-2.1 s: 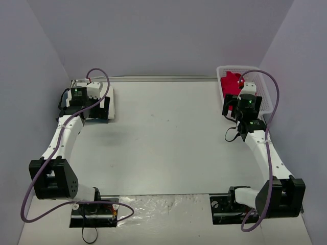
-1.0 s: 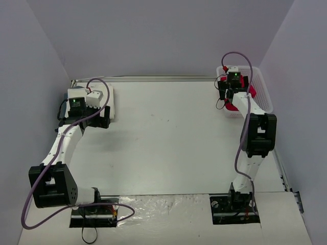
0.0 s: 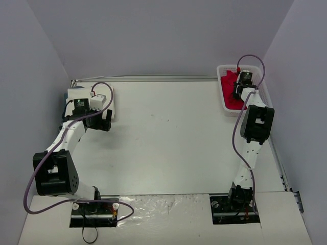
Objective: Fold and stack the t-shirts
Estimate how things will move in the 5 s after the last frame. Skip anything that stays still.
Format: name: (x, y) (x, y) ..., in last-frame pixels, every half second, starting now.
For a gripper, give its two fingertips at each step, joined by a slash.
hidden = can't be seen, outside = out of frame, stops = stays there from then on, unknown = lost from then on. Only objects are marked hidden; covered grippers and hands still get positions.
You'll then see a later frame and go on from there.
red t-shirt: (237, 91) (239, 96) (239, 96) (238, 95) (235, 91) (220, 89) (196, 107) (178, 130) (177, 136) stops
white plastic basket: (244, 89) (247, 95) stops
left gripper: (92, 108)/(110, 110) (92, 108)/(110, 110) (93, 108)/(110, 110) (93, 108)/(111, 110) (93, 108)/(111, 111) (93, 108)/(110, 110) (91, 107)/(109, 109) (91, 107)/(108, 109) (92, 107)/(109, 109) (98, 108)/(115, 111) (116, 110)/(130, 117)
right gripper: (238, 86)/(242, 86) (239, 90)/(241, 90) (237, 87)/(239, 87) (234, 84)/(236, 84) (229, 79)/(231, 78) (216, 74)/(218, 73) (197, 83)/(203, 79) (185, 98)/(197, 89) (181, 120)/(192, 111) (181, 131)/(190, 124) (185, 126)/(190, 122)

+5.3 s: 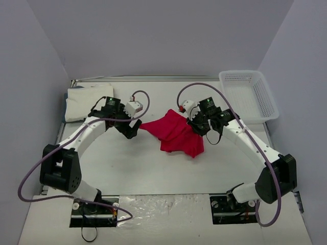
red t-shirt: (177, 133) (177, 135) (177, 135) (177, 135) (174, 130) (161, 108) (161, 115) (158, 117) (164, 123) (170, 129) (170, 129)
left gripper: (127, 111)/(140, 120) (141, 114)/(152, 124) (146, 112)/(155, 120) (151, 114)/(156, 117) (141, 110)/(143, 112) (100, 85)/(101, 86) (100, 90)/(102, 92) (107, 73)/(110, 75) (132, 78)/(141, 81) (150, 82)/(165, 86) (102, 88)/(119, 90)
right gripper: (188, 123)/(190, 121) (192, 126)/(194, 125) (192, 126)/(193, 125) (191, 126)/(193, 124) (195, 118)/(197, 117) (211, 93)/(213, 92) (208, 104)/(210, 102) (196, 118)/(198, 115) (187, 122)/(191, 118) (178, 124)/(184, 118) (162, 104)/(168, 98)

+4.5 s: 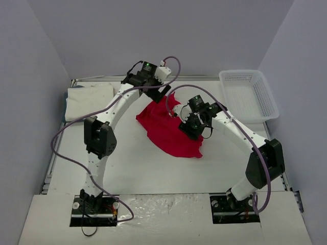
left gripper: (155, 82)/(170, 86) (103, 86)/(120, 88) (96, 101)/(114, 103) (96, 104)/(113, 107) (96, 106)/(113, 109) (96, 106)/(114, 109) (100, 108)/(117, 111) (122, 100)/(136, 106) (136, 99)/(147, 105) (143, 103)/(150, 106) (144, 107)/(146, 108)
right gripper: (179, 127)/(185, 120) (163, 105)/(170, 99) (147, 101)/(153, 95) (141, 104)/(147, 99) (137, 104)/(143, 99) (136, 106)/(139, 102) (143, 108)/(144, 106) (167, 101)/(169, 99) (182, 99)/(185, 98) (184, 101)/(186, 99) (186, 103)/(188, 102)

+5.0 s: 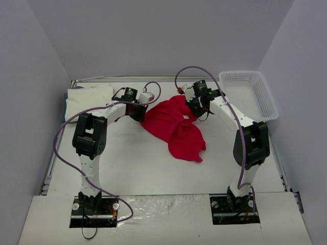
red t-shirt: (175, 127) (171, 114) (156, 100) (160, 122) (165, 129) (174, 126) (174, 126) (174, 126) (175, 125) (179, 124) (180, 127)
left gripper: (144, 107)/(146, 108) (128, 89)/(129, 90) (107, 87)/(109, 88) (106, 93)/(108, 95) (124, 85)/(129, 88) (130, 82)/(144, 89) (124, 104)/(136, 112) (128, 108)/(139, 116) (133, 111)/(142, 117) (140, 110)/(145, 114) (142, 106)/(144, 108)
right gripper: (186, 104)/(188, 102) (209, 89)/(211, 88) (220, 82)/(222, 81) (226, 92)/(228, 91) (214, 86)/(217, 84) (209, 80)/(218, 78) (202, 96)/(210, 92) (197, 103)/(202, 100) (196, 107)/(199, 105) (202, 107)/(204, 106) (204, 111)/(206, 110)

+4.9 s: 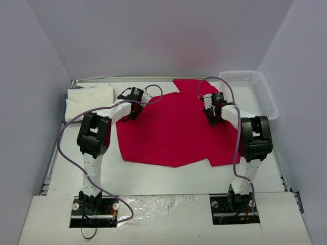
left gripper: (141, 107)/(143, 108) (143, 106)/(145, 107) (143, 107)/(146, 110) (144, 109)/(147, 111) (144, 109)/(146, 110) (140, 106)/(142, 108) (138, 103)/(140, 105) (136, 101)/(138, 102) (134, 101)/(136, 102) (137, 107)/(141, 109) (137, 100)/(140, 101)

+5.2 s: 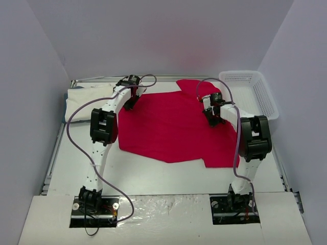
red t-shirt: (180, 125) (178, 122) (177, 118) (176, 120) (176, 120) (176, 120) (176, 120) (176, 119) (177, 118) (179, 116) (180, 114)
left gripper: (137, 95)/(139, 97) (136, 92)/(139, 94) (137, 89)/(139, 91) (124, 85)/(128, 87) (125, 121)/(130, 126) (129, 130)/(133, 134) (137, 136)/(139, 139) (142, 139)/(143, 141) (144, 132)/(145, 134) (149, 117)/(151, 119) (156, 111)/(157, 113)
right gripper: (203, 111)/(205, 110) (197, 107)/(199, 105) (194, 103)/(196, 102) (192, 107)/(197, 104) (196, 118)/(203, 115) (193, 123)/(200, 119) (192, 127)/(196, 124) (190, 128)/(193, 126) stops

